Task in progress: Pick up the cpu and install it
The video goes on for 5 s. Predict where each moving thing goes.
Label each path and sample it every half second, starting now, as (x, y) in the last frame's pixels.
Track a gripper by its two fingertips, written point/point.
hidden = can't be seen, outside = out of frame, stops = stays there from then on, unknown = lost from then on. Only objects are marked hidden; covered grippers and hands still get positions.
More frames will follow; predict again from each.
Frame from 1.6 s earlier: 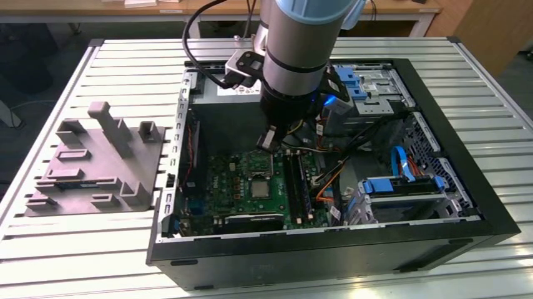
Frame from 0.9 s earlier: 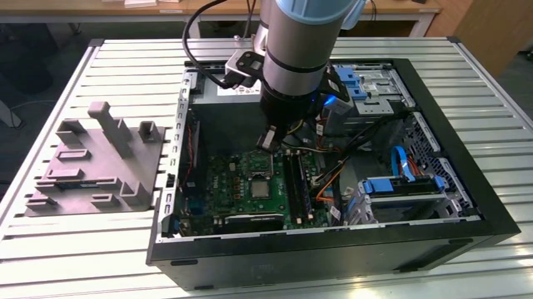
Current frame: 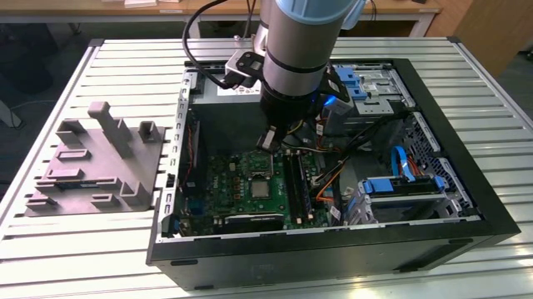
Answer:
metal CPU socket load plate: (259, 162) (259, 163) (259, 164) (259, 166) (259, 167) (259, 175) (260, 187) stops
gripper: (276, 150)/(276, 150) (276, 152)/(276, 152) (276, 155)/(276, 155) (277, 158)/(277, 158) (277, 160)/(277, 160) (277, 162)/(277, 162) (277, 163)/(277, 163) (273, 164)/(273, 164) (268, 165)/(267, 165) stops

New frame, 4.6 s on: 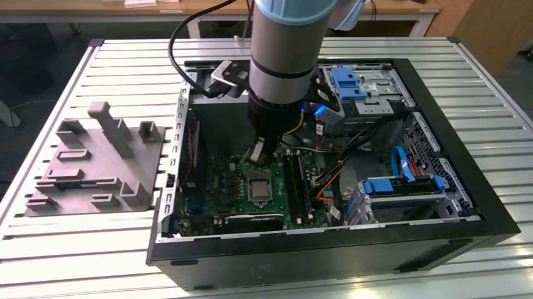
gripper: (267, 165)/(267, 165) (267, 165)/(267, 165) (269, 165)/(269, 165) (270, 165)/(270, 165) (270, 165)/(270, 165) (270, 165)/(270, 165) (273, 165)/(273, 165) (279, 164)/(279, 165) (283, 163)/(283, 163) (286, 159)/(286, 159) (286, 156)/(286, 156)

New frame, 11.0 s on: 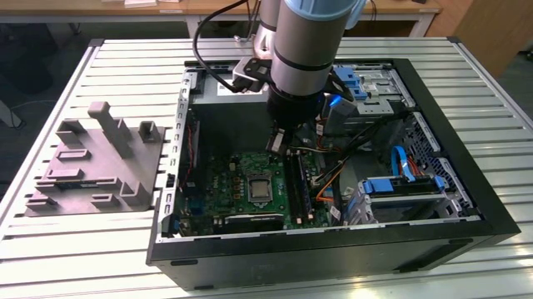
gripper: (281, 157)/(281, 157) (281, 159)/(281, 160) (281, 163)/(280, 163) (281, 165)/(281, 165) (280, 166)/(280, 166) (280, 168)/(280, 168) (280, 170)/(280, 170) (280, 171)/(280, 171) (280, 173)/(280, 173) stops

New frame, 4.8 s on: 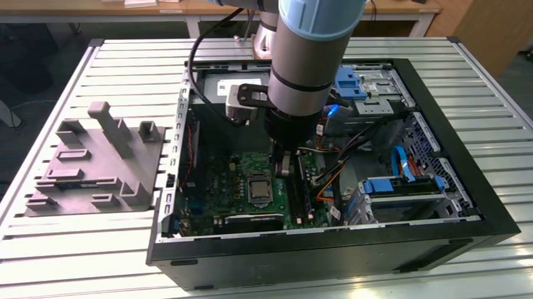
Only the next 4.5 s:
gripper: (280, 175)/(280, 175) (280, 177)/(280, 178) (280, 179)/(280, 179) (280, 181)/(280, 182) (280, 182)/(280, 182) (280, 182)/(280, 182) (280, 182)/(280, 182) (280, 184)/(280, 184) (280, 187)/(280, 187) (280, 190)/(280, 190)

